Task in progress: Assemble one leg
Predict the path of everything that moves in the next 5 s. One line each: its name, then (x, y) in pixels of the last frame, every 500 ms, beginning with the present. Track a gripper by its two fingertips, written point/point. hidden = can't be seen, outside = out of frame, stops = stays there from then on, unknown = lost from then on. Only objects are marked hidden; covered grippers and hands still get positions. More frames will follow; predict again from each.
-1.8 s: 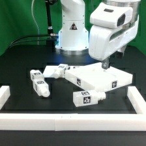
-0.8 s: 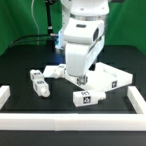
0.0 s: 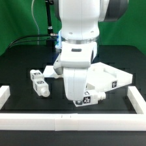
white table leg: (88, 98) (88, 98) (83, 97) (68, 84) (53, 72) (39, 65) (29, 65) (21, 68) (16, 72) (12, 76) (13, 78)
gripper: (79, 101)/(82, 88) (79, 107)/(82, 93) (77, 102)/(78, 96) (43, 77)/(44, 72) (42, 78)/(43, 73) (26, 67)/(25, 63) (24, 68)/(22, 64) (14, 72)/(12, 68) (5, 80)/(3, 76) (4, 81)/(2, 76) (4, 79)/(1, 70)

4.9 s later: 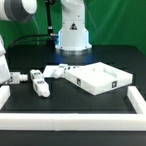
white square tabletop: (99, 78) (99, 78) (99, 78) (99, 78) (99, 78) (99, 78) (99, 78) (99, 78) (99, 78) (100, 72) (102, 67)
gripper: (5, 83)/(1, 74) (12, 66)/(16, 56) (22, 68)/(29, 58) (31, 67)/(42, 58) (54, 72)/(71, 64) (61, 72)/(78, 65) (75, 84)/(90, 78) (70, 88)/(86, 81) (77, 85)/(80, 84) (81, 83)/(82, 82) (73, 65)/(75, 65)

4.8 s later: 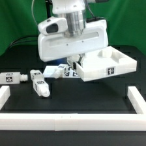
white square tabletop: (103, 64) (100, 71) (97, 79) (97, 84) (102, 93) (104, 98) (105, 99) (105, 100) stops
gripper: (76, 70)/(78, 70) (73, 66)/(75, 65) (67, 81)/(69, 81) (65, 85)/(67, 85) (72, 101)/(74, 100) (71, 101)/(73, 101) (71, 105)/(73, 105) (69, 106)/(77, 105) (61, 103)/(85, 99) (66, 88)/(90, 84) (61, 84)/(84, 80)

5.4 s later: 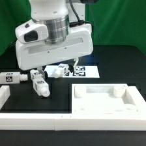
white table leg: (37, 76) (37, 76) (37, 76) (37, 76) (37, 76) (37, 76) (37, 76) (37, 76) (37, 76) (38, 76) (40, 72)
gripper: (47, 78)/(69, 72) (46, 77)/(67, 71) (41, 70)/(61, 64) (34, 73)/(53, 65) (29, 72)/(48, 65) (25, 75)/(45, 70) (29, 77)/(49, 73) (28, 79)/(47, 75) (28, 79)/(47, 75) (34, 78)/(42, 76) (34, 75)/(42, 73)

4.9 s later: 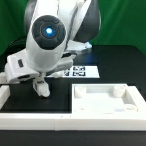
white table leg: (39, 76) (47, 59) (59, 58) (69, 52) (92, 50) (94, 53) (120, 65) (137, 74) (133, 79) (133, 86) (134, 90)
gripper: (34, 77)/(42, 75) (41, 58)/(50, 56) (47, 58)/(57, 56) (64, 48)/(74, 46) (84, 48)/(95, 46) (87, 44)/(100, 43) (111, 58)/(123, 57) (130, 58)/(143, 57) (113, 66)/(126, 65) (128, 78)/(141, 77) (127, 79)/(140, 78)

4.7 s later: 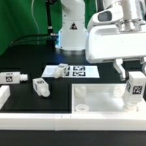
white table leg: (135, 90) (133, 89) (132, 92) (131, 95) (131, 96) (131, 96) (131, 96) (130, 95) (129, 95) (129, 95) (131, 95)
gripper: (128, 79)/(140, 78) (127, 79)/(139, 78) (125, 83)/(137, 82) (125, 86)/(137, 85) (117, 86)/(143, 84) (122, 87)/outside (117, 89)/(145, 87) (125, 88)/(138, 88) (129, 86)/(139, 90) (131, 86)/(140, 92) (119, 86)/outside

